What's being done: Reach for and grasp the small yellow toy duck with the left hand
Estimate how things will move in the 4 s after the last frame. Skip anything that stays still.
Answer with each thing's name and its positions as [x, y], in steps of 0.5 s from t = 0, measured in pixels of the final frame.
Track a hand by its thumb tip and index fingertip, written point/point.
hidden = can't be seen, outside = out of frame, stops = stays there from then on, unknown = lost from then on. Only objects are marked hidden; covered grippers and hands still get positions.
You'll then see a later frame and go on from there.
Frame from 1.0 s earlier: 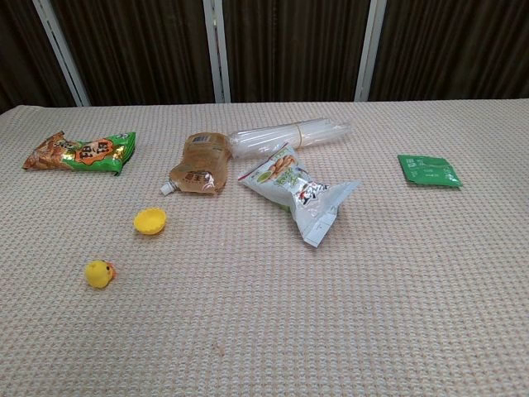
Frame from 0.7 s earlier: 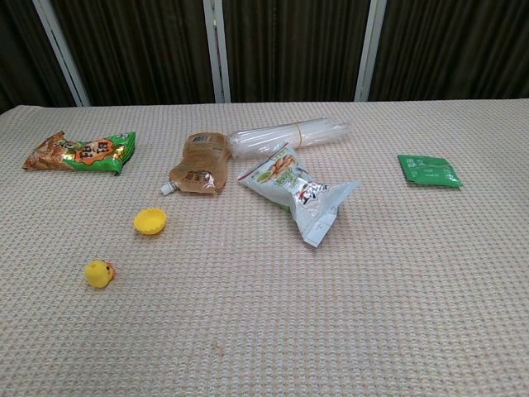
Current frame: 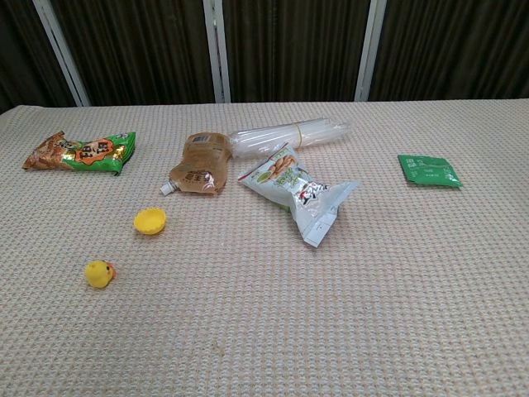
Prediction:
small yellow toy duck: [99, 274] [99, 274] [99, 274] [100, 274] [102, 263] [114, 223] [131, 210] [142, 213] [147, 216]
left robot hand: outside [55, 279]/[79, 235] [71, 286]/[91, 248] [89, 288]/[104, 259] [97, 275]/[108, 251] [109, 235]/[118, 212] [128, 221]/[135, 200] [139, 223]/[145, 203] [142, 225]/[156, 192]

